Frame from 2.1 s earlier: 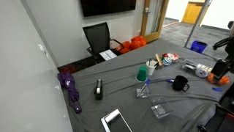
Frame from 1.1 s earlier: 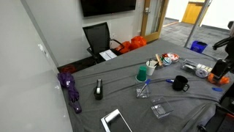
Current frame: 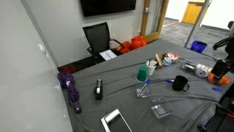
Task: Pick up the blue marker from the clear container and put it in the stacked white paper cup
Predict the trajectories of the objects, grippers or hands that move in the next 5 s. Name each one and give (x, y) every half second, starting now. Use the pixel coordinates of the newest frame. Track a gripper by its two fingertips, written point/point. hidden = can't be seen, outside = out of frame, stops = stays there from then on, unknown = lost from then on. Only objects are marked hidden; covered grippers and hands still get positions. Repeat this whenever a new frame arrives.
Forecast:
gripper: (232, 73)/(216, 81) (220, 72)/(202, 76) (198, 72)/(181, 71) (183, 75)/(167, 71) (173, 75)/(159, 69) (170, 73)/(156, 68) (169, 74)/(156, 68) (161, 77)/(150, 71) (153, 80)/(143, 74) (152, 81)/(142, 75) (152, 82)/(142, 77)

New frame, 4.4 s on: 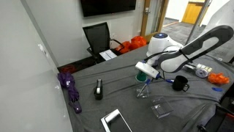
blue marker: (144, 88) (144, 88) (144, 88) (144, 88) (144, 88) (144, 87) (143, 83) (145, 78) (150, 70) (154, 67) (154, 66)
gripper: (152, 81)/(142, 75) (152, 82)/(142, 76) (152, 83)/(143, 78) (150, 83)/(147, 81) (150, 81)/(148, 80) (149, 81)/(147, 80) (148, 76)/(146, 75) (151, 71)/(149, 70) (155, 63)/(153, 62) (160, 59)/(158, 58) (159, 59)/(157, 59)

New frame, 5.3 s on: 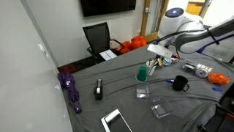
blue marker: (153, 64) (158, 54) (161, 48) (159, 51) (156, 56) (155, 58) (153, 61) (152, 62) (152, 64) (153, 65) (154, 66)
gripper: (159, 57)/(157, 56) (164, 46)/(162, 45) (171, 38)/(169, 38) (168, 41)/(166, 40) (164, 47)/(162, 46) (163, 49)/(162, 49) (162, 51)/(160, 50) (160, 53)/(159, 52) (160, 54)/(158, 53) (160, 54)/(154, 50) (157, 51)/(149, 46)

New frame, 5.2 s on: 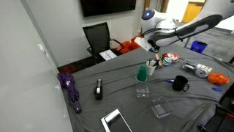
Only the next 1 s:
gripper: (156, 50)/(148, 44) (156, 47)/(149, 41) (158, 46)/(149, 39)

